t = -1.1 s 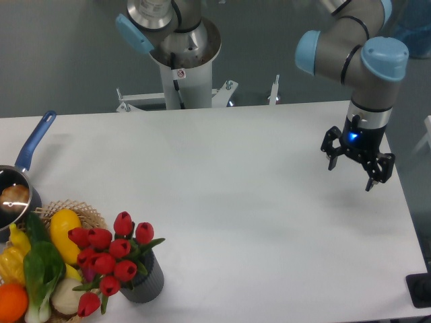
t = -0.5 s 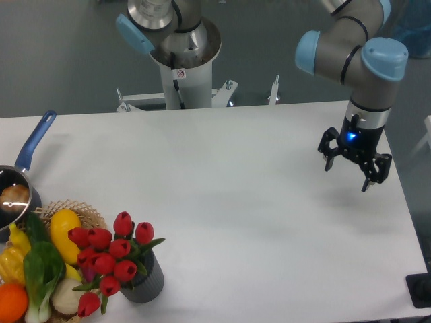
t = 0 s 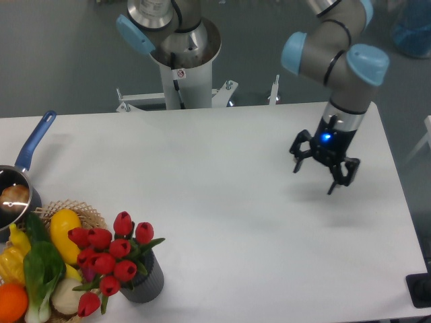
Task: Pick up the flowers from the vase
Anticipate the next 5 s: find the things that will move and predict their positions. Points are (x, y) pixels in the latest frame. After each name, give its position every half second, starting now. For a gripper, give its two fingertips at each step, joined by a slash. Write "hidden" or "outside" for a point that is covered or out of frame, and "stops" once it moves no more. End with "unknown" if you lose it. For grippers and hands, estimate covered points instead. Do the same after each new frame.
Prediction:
bouquet of red tulips: (114, 260) (114, 260) (114, 260) (114, 260) (114, 260) (114, 260) (114, 260) (114, 265) (111, 257) (110, 240) (110, 223)
gripper: (324, 192)/(293, 172) (282, 211)/(252, 188) (247, 229)/(218, 202) (209, 236)/(179, 204) (174, 241)/(148, 204) (165, 261)/(141, 223) (143, 265)/(125, 232) (131, 253)/(128, 248) (129, 245)/(126, 241) (123, 229)/(121, 224) (127, 211)/(124, 206)

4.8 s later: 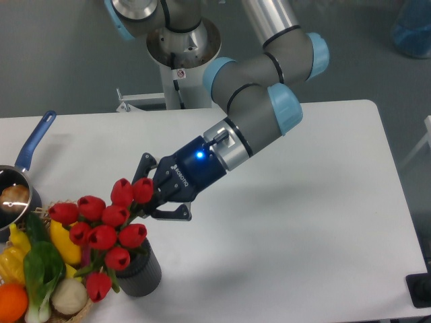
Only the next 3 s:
bouquet of red tulips: (109, 230) (111, 214) (114, 199) (148, 195) (220, 212) (278, 229) (319, 221)
gripper: (124, 219)/(121, 214) (127, 202)/(123, 198) (126, 194)/(123, 189) (145, 185)/(142, 180) (220, 201)/(216, 197) (285, 208)/(281, 205) (326, 197)/(321, 195)

